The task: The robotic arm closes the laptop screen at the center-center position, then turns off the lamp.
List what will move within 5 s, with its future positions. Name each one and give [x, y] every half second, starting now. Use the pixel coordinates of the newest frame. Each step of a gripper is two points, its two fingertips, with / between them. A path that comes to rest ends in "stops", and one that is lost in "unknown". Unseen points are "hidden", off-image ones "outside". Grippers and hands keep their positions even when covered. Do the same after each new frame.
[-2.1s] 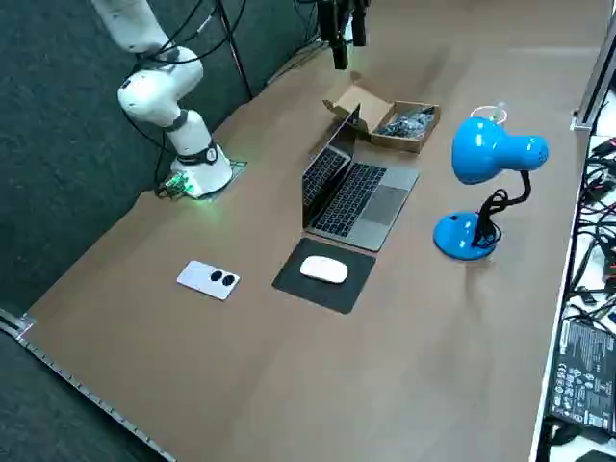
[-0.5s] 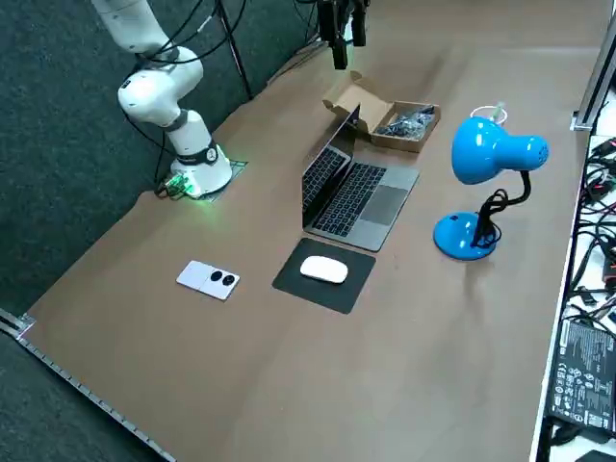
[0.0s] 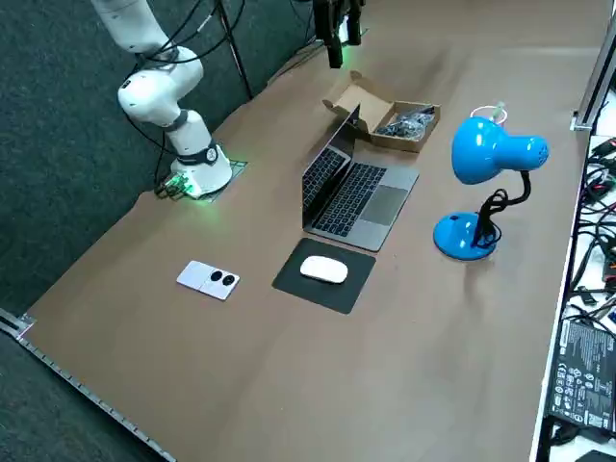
black robot gripper: [336, 66]/[355, 43] [306, 69]/[323, 50] [275, 71]/[292, 56] [280, 88]/[293, 76] [285, 104]/[294, 97] [292, 121]/[296, 116] [303, 134]/[307, 129] [314, 148]/[318, 143] [323, 152]/[327, 147] [332, 154]/[335, 149] [340, 156]/[344, 151]

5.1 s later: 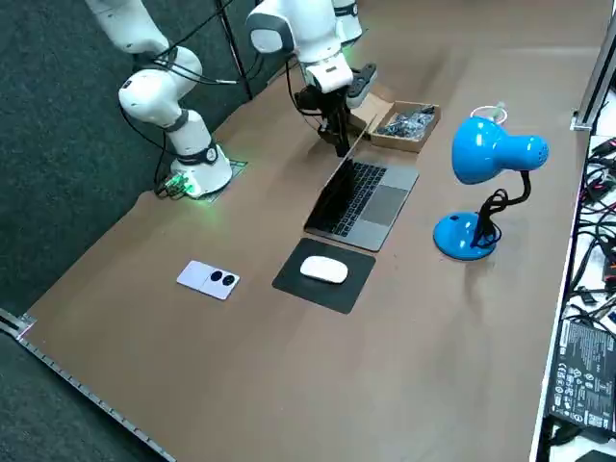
black robot gripper: [342, 156]/[346, 151] [354, 168]/[358, 164] [366, 181]/[370, 176] [373, 191]/[377, 186] [376, 201]/[380, 196] [381, 203]/[385, 198] [387, 196]/[391, 192] [397, 182]/[401, 178] [406, 168]/[410, 163] [415, 159]/[419, 154] [422, 159]/[427, 154]

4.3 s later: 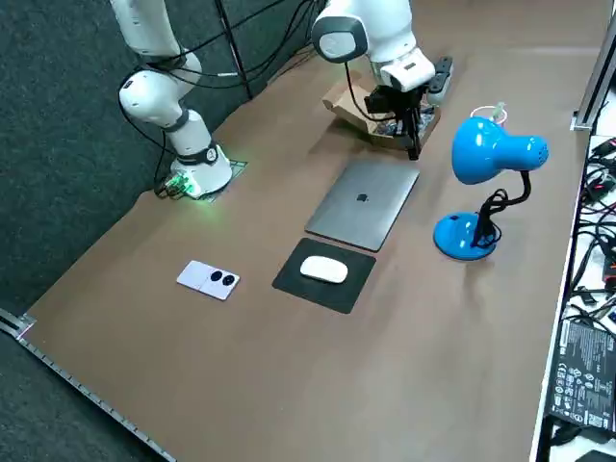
black robot gripper: [413, 159]/[417, 154] [420, 159]/[424, 154] [427, 159]/[432, 155] [434, 160]/[439, 155] [439, 171]/[444, 167] [443, 181]/[448, 178] [447, 192]/[452, 187] [451, 202]/[456, 197] [453, 209]/[458, 204] [454, 213]/[459, 209] [454, 217]/[459, 213]

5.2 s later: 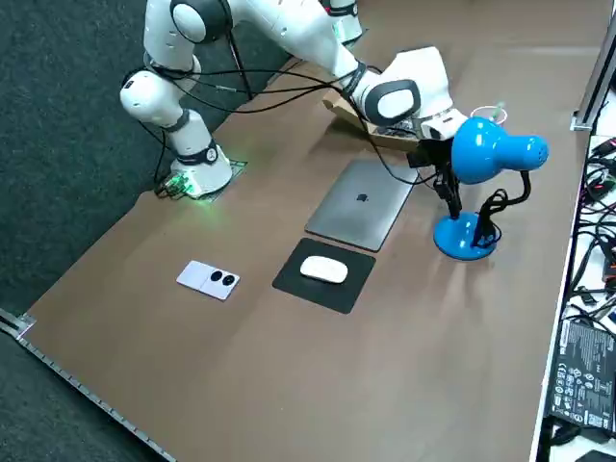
black robot gripper: [454, 218]/[459, 215] [455, 218]/[460, 214] [456, 218]/[461, 214] [457, 218]/[462, 214] [458, 218]/[463, 214] [458, 211]/[462, 207] [456, 198]/[461, 194] [451, 181]/[456, 177] [424, 148]/[429, 144] [393, 122]/[399, 118] [362, 97]/[368, 93]

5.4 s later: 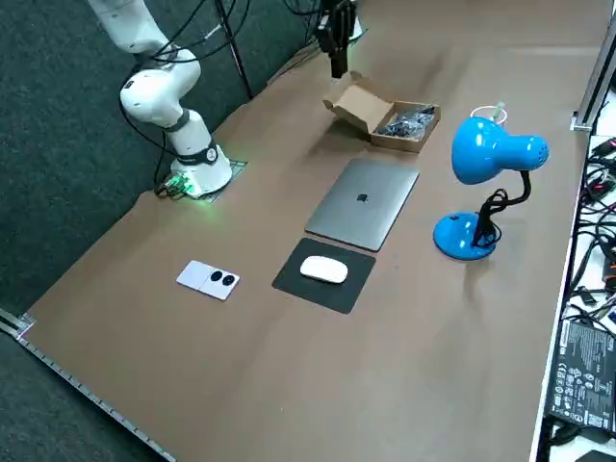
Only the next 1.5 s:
black robot gripper: [336, 77]/[343, 72] [323, 68]/[330, 63] [320, 68]/[336, 53] [318, 68]/[340, 46]

